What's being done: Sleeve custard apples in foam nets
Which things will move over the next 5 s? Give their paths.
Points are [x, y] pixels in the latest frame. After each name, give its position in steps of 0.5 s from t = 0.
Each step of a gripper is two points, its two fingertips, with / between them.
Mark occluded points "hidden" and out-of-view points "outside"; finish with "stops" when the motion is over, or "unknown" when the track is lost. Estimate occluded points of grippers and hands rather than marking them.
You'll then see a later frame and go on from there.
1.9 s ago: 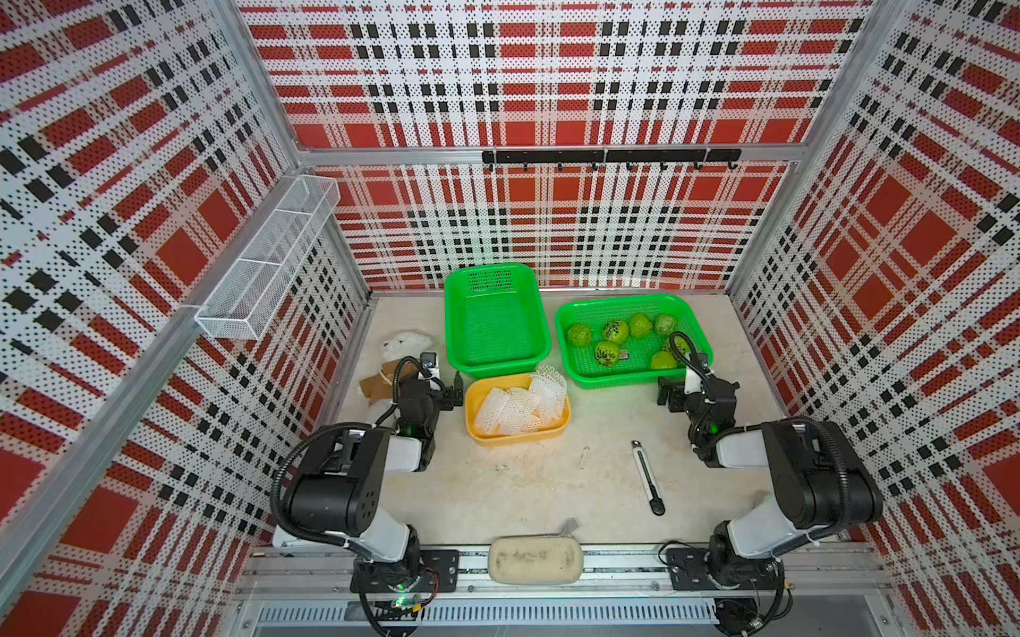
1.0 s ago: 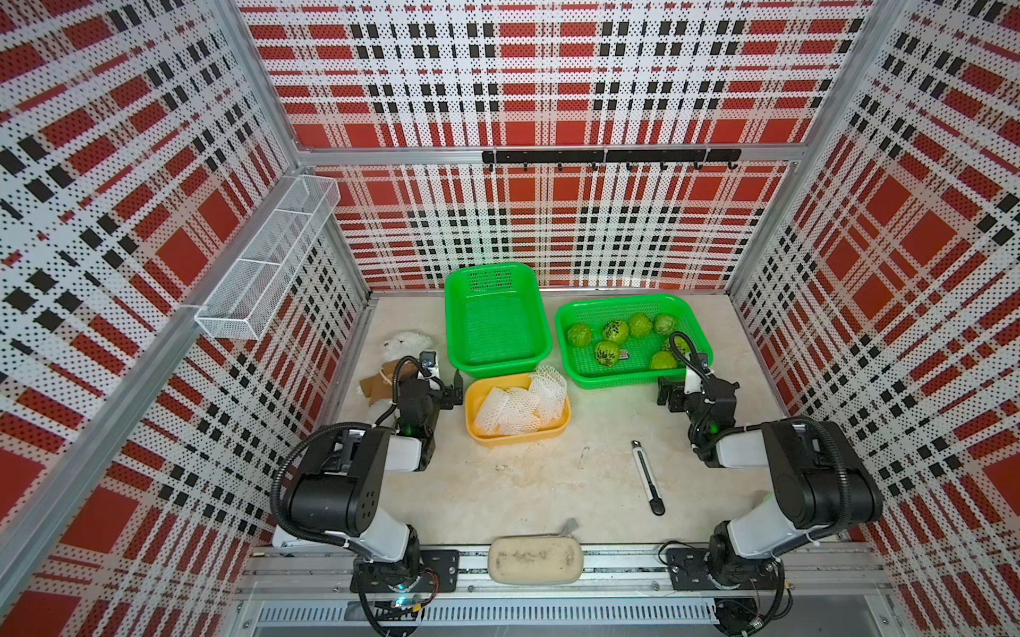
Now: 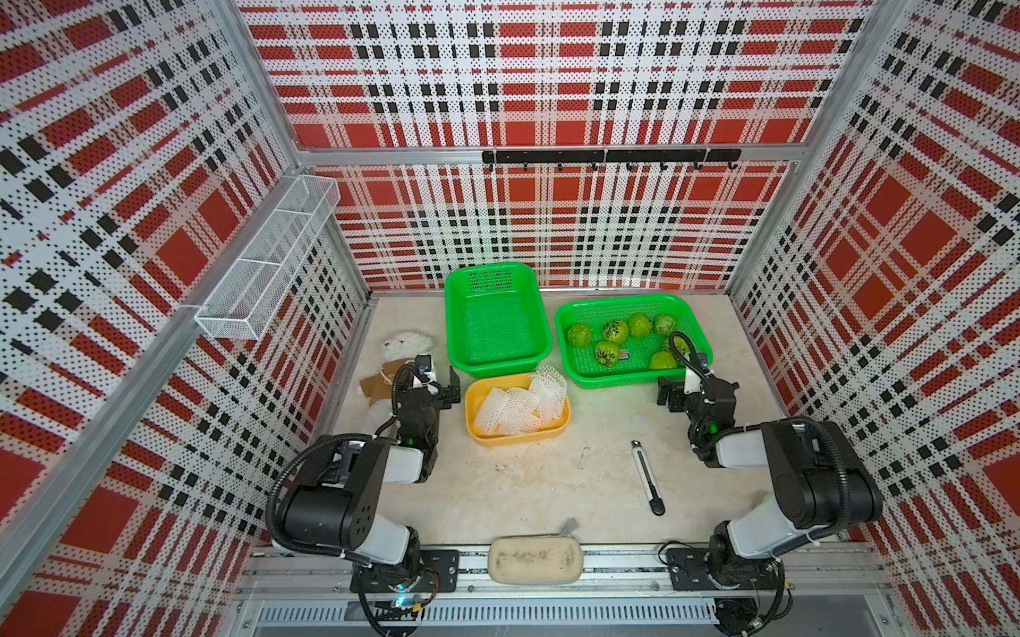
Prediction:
green custard apple: [607, 354] [607, 354] [606, 350] [606, 347] [606, 347] [604, 346] [602, 342] [595, 370] [580, 429] [580, 424] [580, 420]
robot's left gripper: [410, 370]/[451, 369] [403, 365]/[447, 360] [436, 358]/[480, 358] [479, 364]/[522, 375] [504, 390]/[543, 406] [496, 397]/[535, 410] [504, 395]/[543, 405] [500, 388]/[540, 399] [478, 389]/[519, 397] stops
robot's right gripper: [659, 376]/[698, 375] [659, 376]/[698, 375] [661, 363]/[701, 360] [636, 328]/[674, 322] [597, 342]/[630, 339] [590, 349]/[616, 348] [595, 343]/[616, 341] [589, 380]/[610, 370] [565, 447]/[585, 430] [578, 424]/[608, 410] [604, 369]/[631, 378]

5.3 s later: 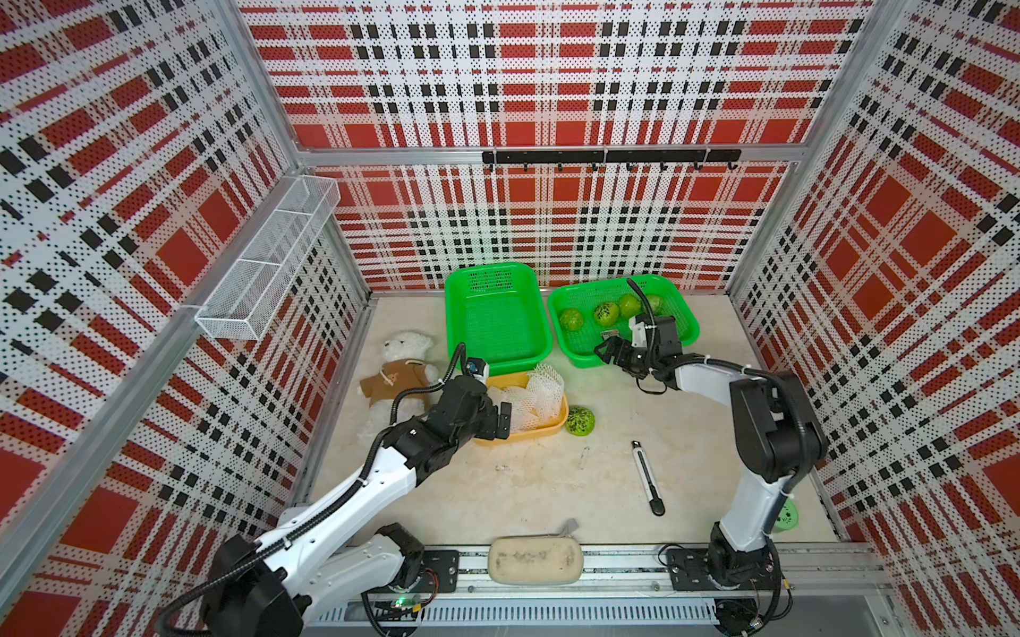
slim black and silver tool: [647, 478] [647, 478] [647, 478] [647, 478] [645, 478] [645, 478] [645, 478] [654, 481] [663, 479] [667, 473] [672, 467]
robot's left gripper: [468, 402]/[510, 408] [467, 405]/[509, 411] [486, 399]/[526, 408] [491, 392]/[531, 403] [489, 391]/[529, 402] [489, 388]/[529, 398] [490, 388]/[529, 398] [495, 387]/[534, 397] [507, 382]/[546, 393] [510, 378]/[549, 393] [480, 390]/[512, 398]
robot's right gripper: [595, 349]/[618, 361] [599, 361]/[626, 369] [592, 442]/[625, 433] [603, 472]/[640, 466] [635, 475]/[680, 477] [647, 462]/[692, 467] [596, 443]/[636, 441] [601, 474]/[642, 477] [638, 465]/[680, 483] [641, 438]/[683, 455] [599, 399]/[638, 398]

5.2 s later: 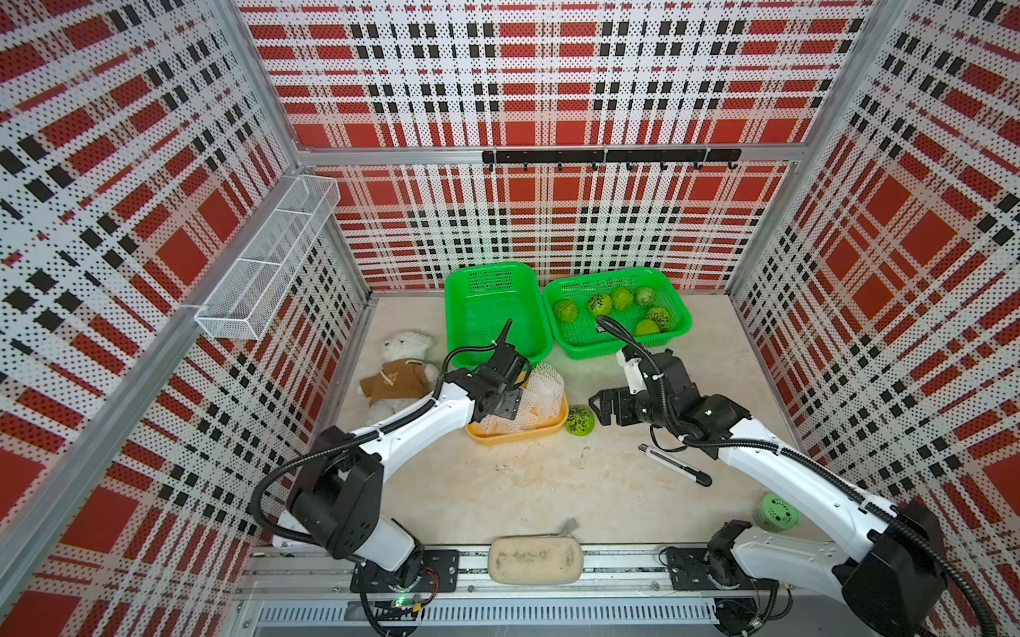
green custard apple: [580, 420] [580, 420] [580, 420] [583, 421] [598, 421] [609, 420] stops
white foam net: [496, 409] [483, 404] [471, 398] [471, 392] [521, 384] [557, 372] [575, 362] [579, 363] [581, 364] [586, 388] [589, 398]
robot's left gripper: [481, 392]/[510, 401] [487, 393]/[496, 395] [477, 378]/[478, 378] [470, 365]/[471, 365] [520, 370]/[522, 370] [550, 358]/[551, 359] [560, 351]/[561, 352] [561, 353]/[562, 353] [545, 349]/[559, 364] [563, 366]/[581, 400] [572, 385]/[585, 409]
robot's right gripper: [591, 401]/[627, 395] [577, 408]/[610, 399] [567, 422]/[597, 410] [567, 426]/[593, 414] [594, 423]/[619, 414] [595, 408]/[624, 396] [587, 389]/[600, 369] [589, 380]/[593, 371] [598, 374]/[600, 372] [602, 399]/[604, 397] [603, 419]/[605, 416]

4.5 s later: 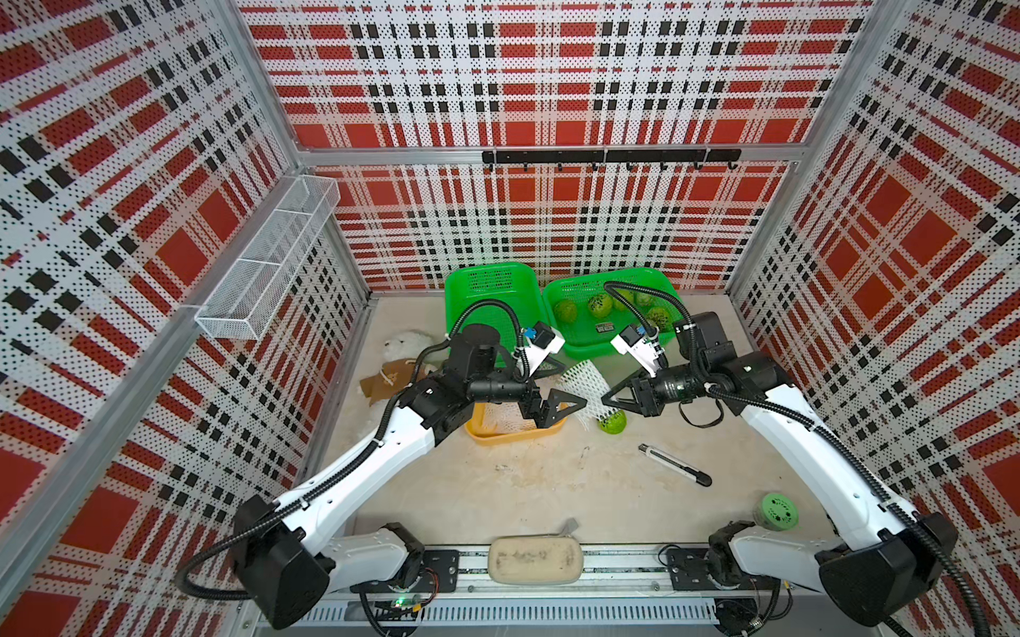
white foam net: [586, 390] [589, 398] [591, 407] [582, 387] [579, 377] [580, 377] [583, 380] [580, 376] [586, 376] [609, 408] [609, 412]
robot's left gripper: [565, 368]/[584, 402] [573, 387]/[584, 408] [577, 398]/[578, 400] [562, 381]/[562, 382] [554, 367]/[555, 368] [555, 369]/[556, 371] [560, 374]/[560, 376] [563, 371]/[563, 372] [563, 370]/[563, 371] [604, 399]/[605, 400] [604, 405]/[605, 406]
robot's right gripper: [602, 401]/[604, 399] [603, 419]/[605, 416] [600, 414]/[605, 407] [614, 404]/[625, 392] [607, 392]/[607, 392] [595, 391]/[595, 390] [579, 381]/[579, 377] [577, 395]/[580, 367] [620, 390]/[644, 377] [643, 393]/[682, 392] [636, 410]/[673, 409]

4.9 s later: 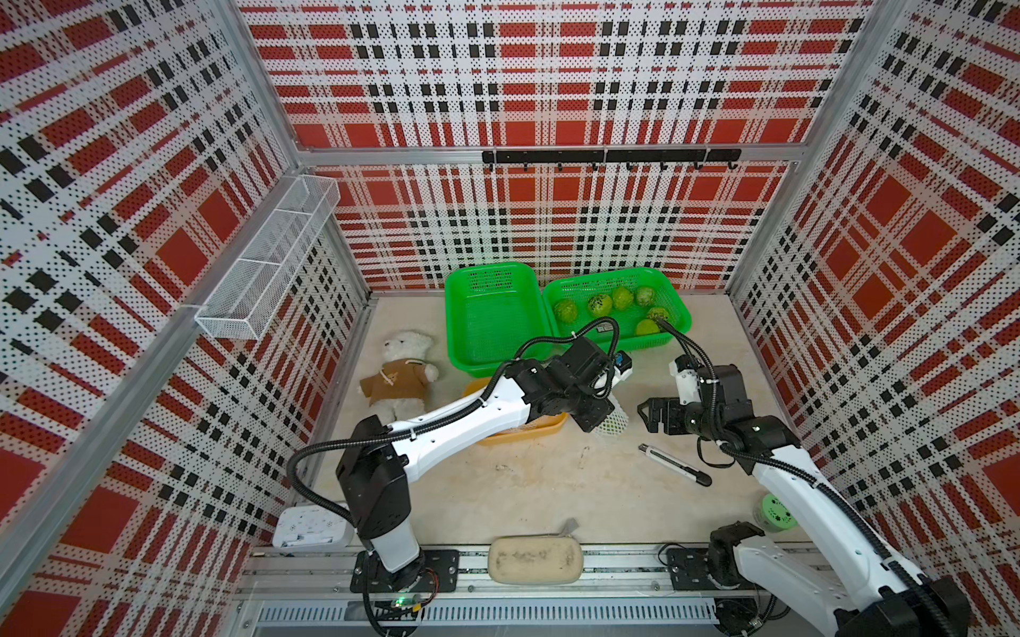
robot's left gripper: [603, 408]/[605, 409] [607, 403]/[608, 404] [607, 398]/[608, 399] [618, 403]/[619, 404] [621, 384]/[623, 385] stops
robot's right gripper: [639, 408]/[677, 407] [630, 416]/[664, 414] [627, 426]/[657, 423] [616, 430]/[647, 423] [623, 429]/[655, 427] [619, 426]/[651, 425] [609, 424]/[640, 418] [603, 423]/[634, 416] [595, 414]/[629, 404] [597, 414]/[632, 405] [601, 414]/[637, 405]

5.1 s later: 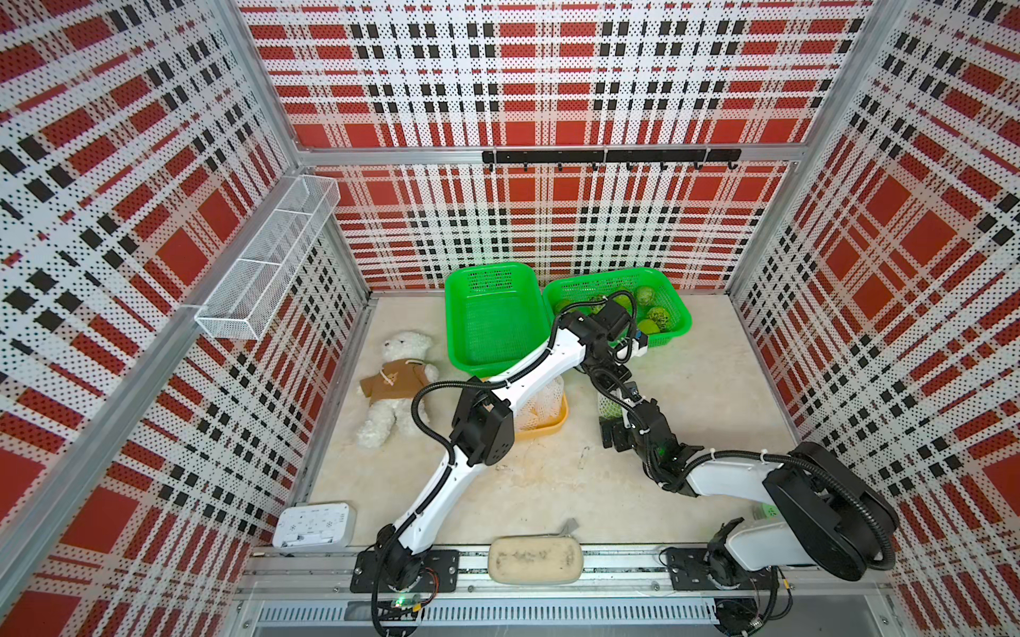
robot's left gripper: [621, 390]/[622, 391] [632, 405]/[633, 406] [633, 403]/[634, 404] [630, 404]/[631, 405] [626, 405]/[627, 406] [624, 402]/[625, 403] [624, 401]/[625, 402] [623, 401]/[624, 402] [606, 390]/[630, 407] [602, 365]/[627, 379] [580, 368]/[606, 380]
robot's right gripper: [599, 419]/[636, 408] [603, 435]/[639, 422] [607, 432]/[643, 422] [613, 424]/[650, 417] [599, 419]/[628, 409] [599, 410]/[629, 402] [600, 409]/[631, 402] [604, 409]/[626, 404] [598, 409]/[620, 403] stops

